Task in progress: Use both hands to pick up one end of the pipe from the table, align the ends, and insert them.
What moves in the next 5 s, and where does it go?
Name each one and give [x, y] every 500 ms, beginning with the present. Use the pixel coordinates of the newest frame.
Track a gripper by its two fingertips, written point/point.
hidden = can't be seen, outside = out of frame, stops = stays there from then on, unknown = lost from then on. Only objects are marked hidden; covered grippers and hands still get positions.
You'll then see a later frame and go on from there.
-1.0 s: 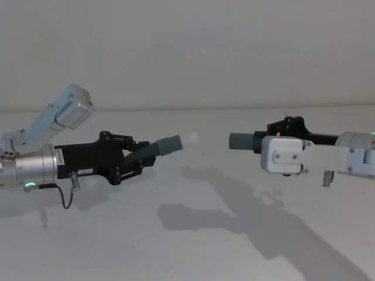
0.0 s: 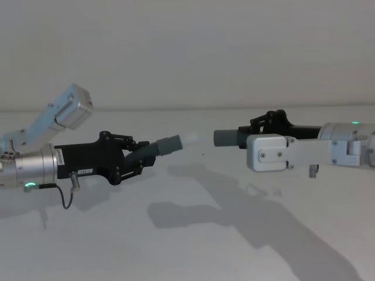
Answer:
gray corrugated pipe with gray socket: [243, 138] [237, 136] [232, 135] [229, 134] [228, 133] [227, 134] [225, 134] [226, 135] [223, 132] [221, 133] [220, 133]
robot's right gripper: [241, 143]/[241, 131] [237, 141]/[236, 129] [231, 140]/[229, 128] [229, 140]/[227, 128] [229, 138]/[227, 127] [227, 139]/[226, 127] [226, 139]/[224, 127] [227, 140]/[225, 128] [224, 138]/[222, 126] [222, 139]/[220, 128] [220, 139]/[218, 127]

